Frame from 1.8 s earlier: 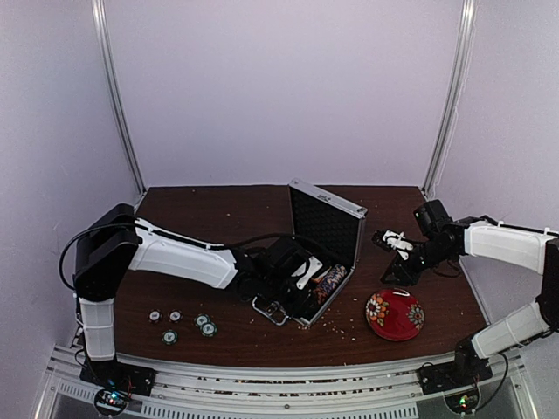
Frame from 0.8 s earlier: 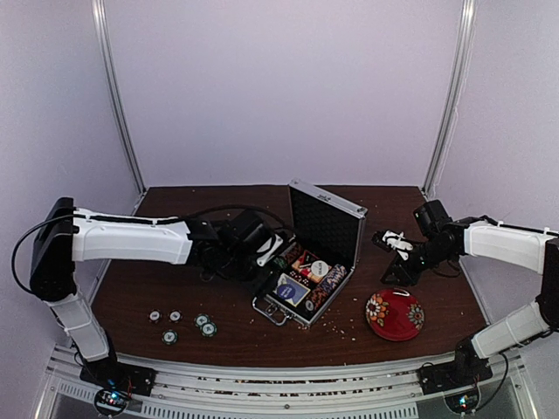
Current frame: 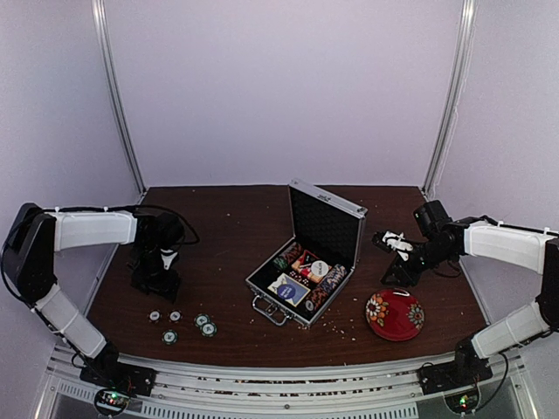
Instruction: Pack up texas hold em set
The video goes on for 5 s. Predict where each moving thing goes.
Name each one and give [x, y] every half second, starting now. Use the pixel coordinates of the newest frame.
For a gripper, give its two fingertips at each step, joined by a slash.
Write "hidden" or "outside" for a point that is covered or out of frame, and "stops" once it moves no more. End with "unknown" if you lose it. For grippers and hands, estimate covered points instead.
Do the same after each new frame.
dark poker chip with white centre: [155, 316] [155, 316] [158, 312] [186, 304] [227, 306] [244, 311] stops
dark poker chip with white centre: [175, 316] [175, 316] [176, 316] [177, 316] [178, 317] [178, 317] [178, 317] [178, 317] [178, 317] [187, 310] [222, 306]
robot's left gripper: [149, 293]/[173, 301] [142, 306]/[164, 312] [149, 317]/[162, 320] [180, 299]/[193, 303] [231, 308]/[243, 314] [225, 294]/[244, 305] [176, 298]/[199, 306] [169, 314]/[190, 321] [170, 315]/[188, 320] [175, 314]/[187, 318] [218, 294]/[229, 298]

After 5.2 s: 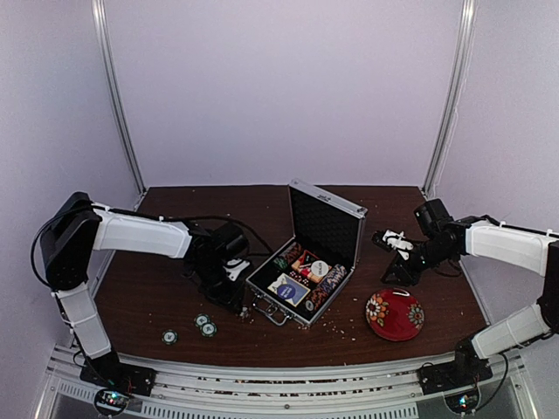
dark poker chip with white centre: [243, 312] [243, 312] [243, 312] hidden hidden hidden [257, 321] hidden hidden hidden hidden
dark poker chip with white centre: [244, 309] [254, 324] [256, 326] [256, 326] [256, 326] [256, 326] [256, 326] hidden hidden hidden hidden
robot's left gripper: [230, 307]/[240, 311] [229, 298]/[245, 306] [235, 305]/[250, 316] [236, 305]/[250, 318] [239, 308]/[248, 316] [251, 313]/[260, 321] [252, 320]/[261, 328] [250, 320]/[263, 333] stops

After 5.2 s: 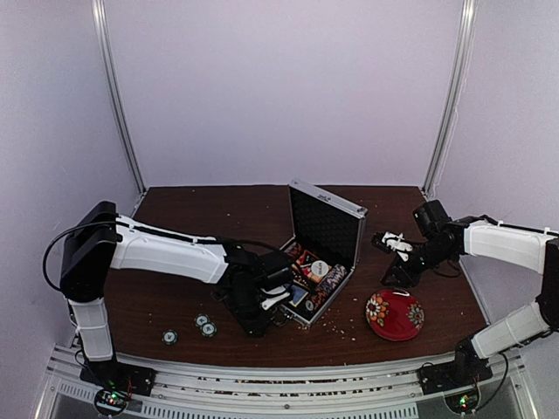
robot's left gripper: [253, 324]/[261, 335] [276, 310]/[284, 321] [302, 302]/[311, 311] [303, 305]/[313, 313] [303, 302]/[316, 313] [274, 278]/[295, 297] [214, 281]/[235, 299] [193, 312]/[207, 323] [197, 318]/[212, 331] [204, 322]/[216, 335] [202, 314]/[219, 330]

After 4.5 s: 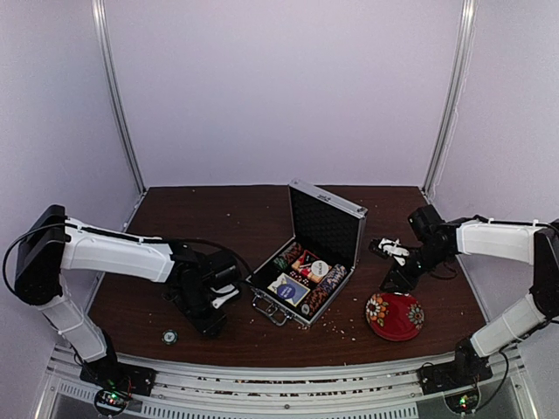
green poker chip: hidden hidden [209, 326] [205, 321] hidden hidden hidden hidden hidden [230, 316] hidden
robot's left gripper: [204, 322]/[216, 335] [202, 314]/[219, 330] [204, 317]/[217, 330] [200, 310]/[213, 319] [196, 315]/[208, 323] [193, 315]/[209, 326] [193, 318]/[211, 328] [197, 318]/[208, 325] [202, 317]/[213, 324] [223, 313]/[233, 320] [238, 285]/[249, 292]

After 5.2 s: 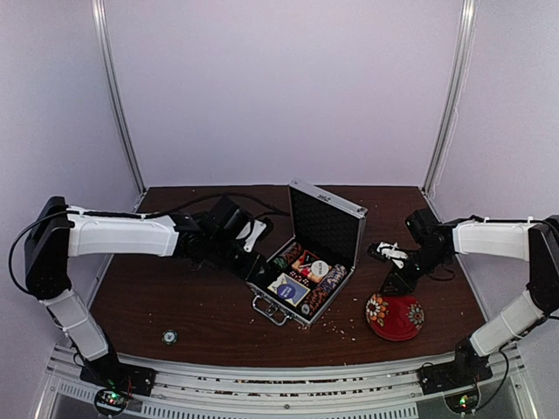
green poker chip: [169, 337] [169, 337] [169, 337] [169, 337] [169, 337] [169, 337] [169, 337] [169, 337] [172, 336] [197, 325] [215, 322]
robot's left gripper: [257, 268]/[267, 273] [273, 264]/[284, 269] [272, 263]/[283, 267] [271, 260]/[286, 267] [236, 263]/[255, 272] [170, 312]/[194, 326] [158, 329]/[180, 340] [160, 333]/[181, 342] [162, 336]/[179, 344] [194, 319]/[208, 325] [221, 316]/[237, 325]

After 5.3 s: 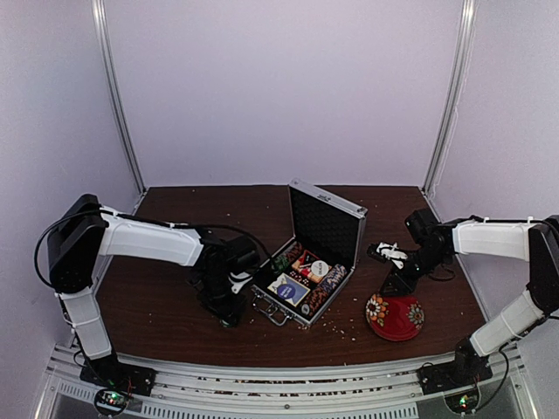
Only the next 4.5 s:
green poker chip: [226, 321] [237, 299] hidden hidden hidden hidden [273, 270] stops
aluminium poker case lid: [327, 223] [327, 223] [327, 223] [327, 223] [327, 223] [327, 223] [327, 223] [327, 223] [324, 225] [311, 245]
robot's left gripper: [222, 316]/[236, 325] [228, 303]/[240, 310] [254, 248]/[266, 253] [266, 257]/[277, 262] [267, 263]/[281, 270] [267, 263]/[283, 271] [248, 253]/[273, 266] [216, 278]/[245, 288] [219, 290]/[242, 296] [211, 280]/[237, 284]
robot's right gripper: [381, 293]/[385, 285] [381, 293]/[385, 284] [381, 293]/[385, 284] [381, 293]/[385, 284] [381, 293]/[385, 284] [380, 292]/[385, 283] [384, 266]/[390, 258] [371, 221]/[378, 215] [353, 210]/[358, 205] [330, 229]/[334, 222]

